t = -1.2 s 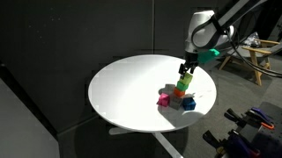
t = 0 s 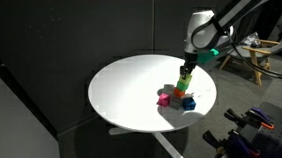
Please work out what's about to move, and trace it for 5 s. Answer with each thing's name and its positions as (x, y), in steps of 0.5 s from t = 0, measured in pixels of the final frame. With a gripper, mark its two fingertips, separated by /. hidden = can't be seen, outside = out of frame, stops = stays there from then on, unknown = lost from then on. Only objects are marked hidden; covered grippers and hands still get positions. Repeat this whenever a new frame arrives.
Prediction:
yellow-green cube: (185, 79) (183, 77) (181, 79) (178, 82) (176, 86) (174, 89) (173, 92) (174, 93) stops
gripper: (189, 76)/(184, 79) (187, 74)/(183, 77) (184, 74)/(180, 78) (181, 77)/(178, 81) (178, 81)/(175, 86) (176, 85)/(174, 90) (175, 86)/(173, 92) (176, 88)/(173, 94) (177, 88)/(173, 95) (177, 85)/(172, 94) (176, 78)/(171, 87)

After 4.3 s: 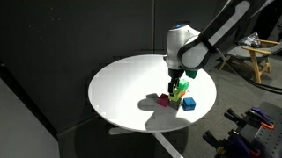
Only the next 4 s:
gripper: (177, 86)/(173, 95) (176, 81)/(171, 90) (179, 75)/(173, 84) (189, 73)/(182, 81) (197, 70)/(189, 78) (199, 63)/(191, 71) (201, 57)/(192, 64) (203, 57)/(193, 64) (203, 57)/(193, 64)

